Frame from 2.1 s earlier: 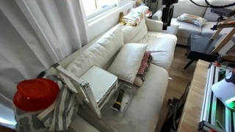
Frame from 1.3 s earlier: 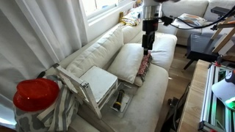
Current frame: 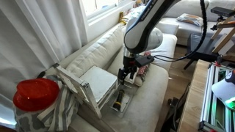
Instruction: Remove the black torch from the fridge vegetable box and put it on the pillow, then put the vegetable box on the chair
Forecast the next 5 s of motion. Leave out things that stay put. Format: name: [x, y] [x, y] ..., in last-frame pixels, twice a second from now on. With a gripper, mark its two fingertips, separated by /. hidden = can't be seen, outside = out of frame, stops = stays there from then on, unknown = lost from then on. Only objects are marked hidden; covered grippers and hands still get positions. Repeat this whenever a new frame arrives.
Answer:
gripper: [131, 79]/[123, 84] [128, 94]/[119, 99] [124, 95]/[114, 98] [125, 97]/[115, 99] [122, 101]/[115, 101] [121, 101]/[115, 101] [122, 102]/[116, 101] [121, 101]/[115, 99] [121, 101]/[115, 99] [123, 102]/[116, 101] [124, 102]/[116, 101]

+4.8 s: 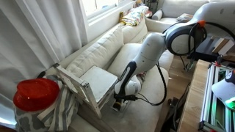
gripper: [123, 102]/[116, 101] [125, 102]/[116, 101] [124, 103]/[118, 103] [128, 103]/[119, 103] [127, 103]/[118, 101] [127, 103]/[118, 100] [124, 103]/[119, 101] [123, 102]/[119, 100] [123, 102]/[119, 100] [123, 100]/[118, 99] [125, 98]/[118, 97]

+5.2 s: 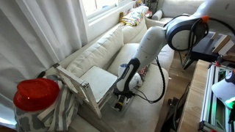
black and yellow torch: [121, 101] [121, 101] [121, 101] [122, 101] [123, 101] [124, 101] [125, 102] [124, 101] [123, 99] [121, 97] [119, 95]
gripper: [127, 100]/[118, 98] [126, 101]/[117, 100] [126, 101]/[117, 101] [126, 101]/[118, 102] [127, 100]/[118, 98] [128, 100]/[119, 98] [128, 103]/[123, 102] [128, 103]/[123, 101] [126, 100]/[121, 98] [123, 97]/[119, 96] [122, 97]/[117, 96]

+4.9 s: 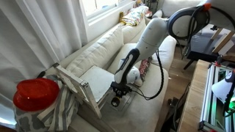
black and yellow torch: [119, 96] [121, 93] [129, 86] [130, 76] [130, 65] [129, 56] [127, 57] stops
gripper: [121, 97]/[117, 96] [124, 95]/[119, 94] [132, 87]/[127, 86] [136, 83]/[130, 82] [137, 66]/[132, 65] [131, 56]/[127, 54] [129, 57]/[125, 55] [128, 59]/[125, 58] [129, 58]/[122, 55] [131, 56]/[123, 54] [134, 55]/[126, 55]

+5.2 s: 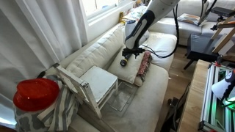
gripper: [135, 58]/[126, 59] [137, 65]/[127, 67] [136, 67]/[127, 70] [136, 78]/[129, 83] [136, 79]/[129, 85] [134, 85]/[129, 91] [133, 85]/[128, 91] [132, 87]/[128, 92] [130, 89]/[129, 91] [129, 90]/[129, 91] [134, 89]/[134, 89]

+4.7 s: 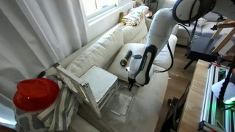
clear plastic vegetable box: [122, 101] [125, 97] [128, 93] [131, 89] [122, 83] [112, 78] [104, 73] [100, 74] stops
gripper: [130, 90]/[130, 90] [139, 87]/[139, 88] [142, 81]/[142, 82] [139, 74]/[139, 74] [132, 65]/[132, 65] [127, 61]/[127, 62] [120, 65]/[119, 65] [114, 64]/[113, 65] [111, 61]/[108, 64] [113, 54]/[107, 61] [121, 53]/[116, 61]

